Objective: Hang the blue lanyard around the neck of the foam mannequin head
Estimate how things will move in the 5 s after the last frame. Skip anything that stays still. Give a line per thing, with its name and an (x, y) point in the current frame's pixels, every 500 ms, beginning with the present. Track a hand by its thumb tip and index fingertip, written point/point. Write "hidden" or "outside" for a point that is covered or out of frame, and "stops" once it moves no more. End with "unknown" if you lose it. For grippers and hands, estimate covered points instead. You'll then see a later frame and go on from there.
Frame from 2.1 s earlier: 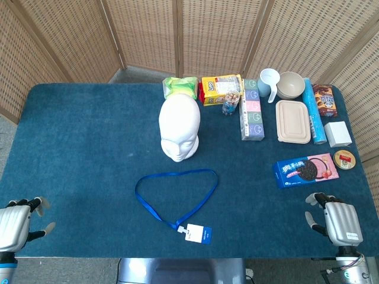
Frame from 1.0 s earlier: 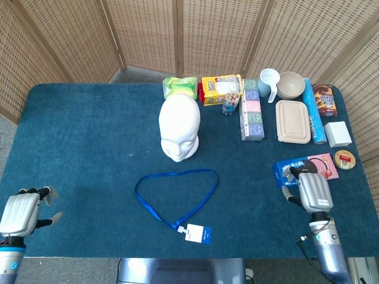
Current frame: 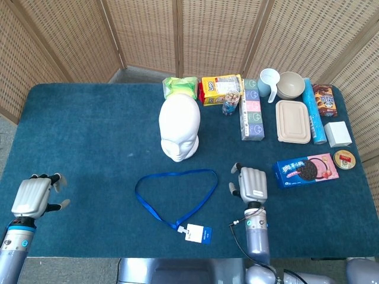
left hand: (69, 201)/(66, 185) (72, 197)/(69, 181) (72, 197)/(70, 181) (72, 197)/(69, 181) (72, 197)/(69, 180) (71, 192)/(67, 176) (72, 193)/(69, 177) (73, 193)/(70, 177) (73, 194)/(70, 177) (77, 193)/(74, 175) (97, 190)/(94, 174)
right hand: (230, 183)/(232, 172) (217, 185)/(218, 173) (217, 182)/(218, 171) (216, 181)/(218, 170) (214, 179)/(217, 169) (216, 179)/(219, 170) (216, 178)/(218, 172) (217, 176)/(217, 172) (216, 175)/(217, 172) (215, 175)/(216, 172) (214, 177)/(214, 173)

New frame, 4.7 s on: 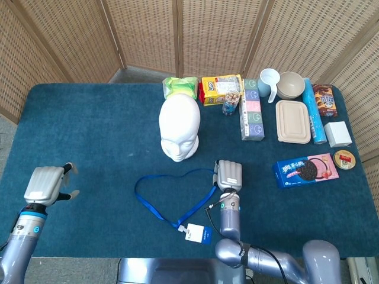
left hand: (79, 191)/(77, 173) (109, 189)/(105, 175) (126, 185)/(121, 175) (134, 184)/(128, 175) (139, 186)/(133, 177) (142, 187)/(137, 178) (142, 184)/(138, 179) (140, 183)/(139, 180) (138, 183)/(137, 180) (135, 181)/(134, 178) (130, 177)/(130, 173)
right hand: (214, 175)/(215, 172) (214, 178)/(214, 175) (214, 179)/(215, 176) (216, 180)/(216, 176) (217, 180)/(218, 176) (218, 180)/(219, 176) (219, 179)/(219, 176) (219, 179)/(219, 176) (219, 179)/(219, 177) (215, 180)/(215, 177) (209, 180)/(209, 177)

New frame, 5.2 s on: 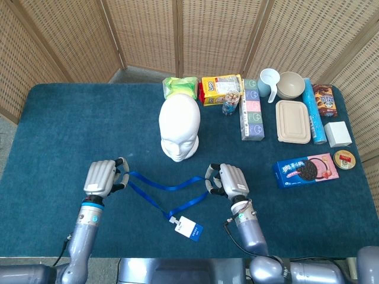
blue lanyard with badge: (170, 201) (162, 184) (168, 166) (171, 140) (178, 128) (183, 121) (183, 121) (181, 124) (182, 127) (189, 130) (190, 135)
left hand: (128, 175)/(128, 171) (118, 161)/(118, 157) (125, 143)/(125, 139) (130, 120)/(131, 116) (135, 105)/(135, 102) (136, 98)/(137, 95) (138, 99)/(138, 96) (142, 98)/(141, 95) (146, 103)/(144, 100) (154, 107)/(139, 80) (151, 107)/(133, 76)
right hand: (207, 180)/(206, 177) (207, 170)/(206, 167) (213, 144)/(212, 141) (216, 117)/(216, 114) (223, 95)/(222, 92) (231, 86)/(230, 83) (230, 86)/(229, 83) (217, 86)/(216, 83) (214, 86)/(213, 83) (212, 91)/(212, 75) (213, 88)/(214, 66)

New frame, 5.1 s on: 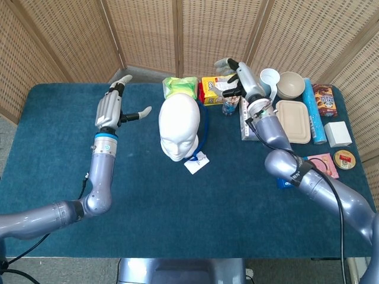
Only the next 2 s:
left hand: (150, 107)/(131, 76) (118, 136)/(102, 101) (85, 169)/(72, 130) (59, 202)/(47, 165) (47, 227)/(33, 193)
right hand: (213, 88)/(214, 64) (228, 104)/(232, 78) (260, 161)/(261, 135) (296, 195)/(296, 171) (313, 216)/(314, 194)

